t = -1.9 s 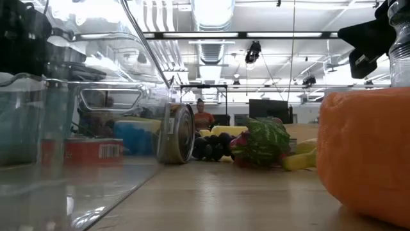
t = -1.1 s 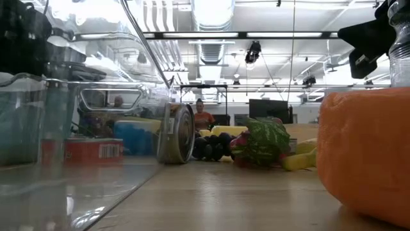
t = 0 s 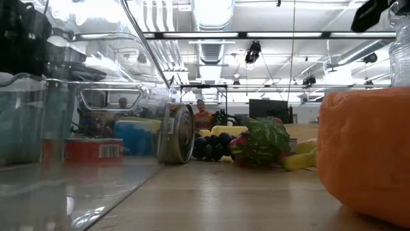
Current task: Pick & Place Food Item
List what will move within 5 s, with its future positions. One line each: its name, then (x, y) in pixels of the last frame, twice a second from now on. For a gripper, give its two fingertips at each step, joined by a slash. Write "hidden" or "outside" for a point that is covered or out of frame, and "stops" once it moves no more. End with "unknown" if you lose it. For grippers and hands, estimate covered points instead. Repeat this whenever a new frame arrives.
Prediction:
robot's right gripper: outside outside (309, 3)/(309, 3) (322, 18)/(322, 18) (343, 60)/(343, 60) (339, 68)/(339, 68) (333, 87)/(333, 87) (327, 78)/(327, 78) (315, 96)/(317, 98) (309, 111)/(311, 113) (314, 111)/(316, 115)

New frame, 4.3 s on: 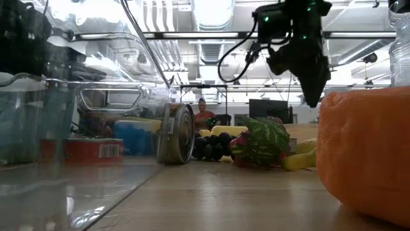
robot's right gripper: (310, 106)/(313, 108) (315, 110)/(317, 113) (327, 125)/(331, 127) (331, 136)/(337, 137) (351, 134)/(355, 134) (360, 130)/(364, 127) (364, 135)/(368, 129) (347, 122)/(349, 118) (324, 110)/(326, 118) (356, 121)/(357, 128) (369, 137)/(369, 142)

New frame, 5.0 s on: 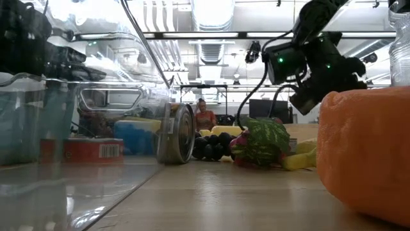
robot's right gripper: (369, 137)/(369, 142) (388, 144)/(388, 146) (389, 145)/(387, 145) (403, 157)/(399, 155) outside/(406, 158) outside outside/(409, 160) (405, 159)/(405, 159) (379, 147)/(379, 147) (351, 122)/(351, 122) (341, 100)/(341, 100)

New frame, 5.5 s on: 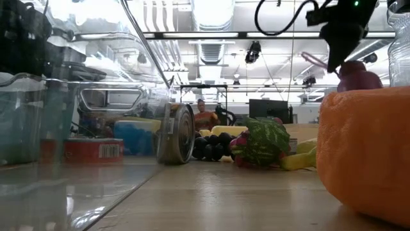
magenta water bottle with strap: (361, 105) (342, 92) (324, 79) (313, 71) (304, 79) (301, 85) (284, 94) (288, 97) (309, 98) (325, 102) (341, 106)
robot's right gripper: (330, 71)/(330, 71) (319, 52)/(319, 52) (310, 37)/(310, 37) (307, 34)/(307, 34) (302, 45)/(302, 45) (291, 52)/(291, 52) (275, 63)/(275, 63) (281, 68)/(281, 68) (310, 66)/(310, 66) (327, 74)/(327, 74) (334, 78)/(334, 78)

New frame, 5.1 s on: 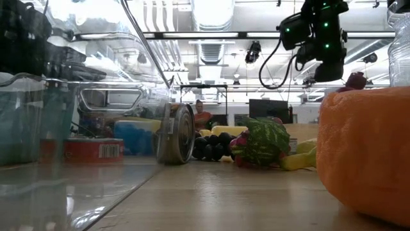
magenta water bottle with strap: (344, 107) (347, 112) (348, 116) (339, 116) stops
robot's right gripper: (336, 78)/(336, 78) (338, 86)/(338, 86) (332, 90)/(332, 90) (320, 96)/(320, 96) (319, 104)/(319, 104) (321, 108)/(321, 108) (319, 109)/(319, 109) (318, 109)/(319, 108) (317, 108)/(317, 106) (316, 104)/(318, 100) (299, 88)/(301, 84)

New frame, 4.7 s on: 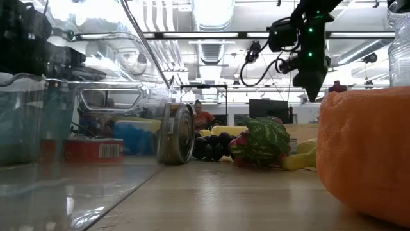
robot's right gripper: (312, 101)/(314, 97) (286, 73)/(289, 71) (262, 43)/(263, 45) (239, 33)/(241, 36) (238, 29)/(239, 33) (238, 31)/(239, 35) (234, 52)/(237, 54) (227, 71)/(231, 75) (222, 107)/(227, 108) (216, 121)/(222, 122) (220, 124)/(226, 124)

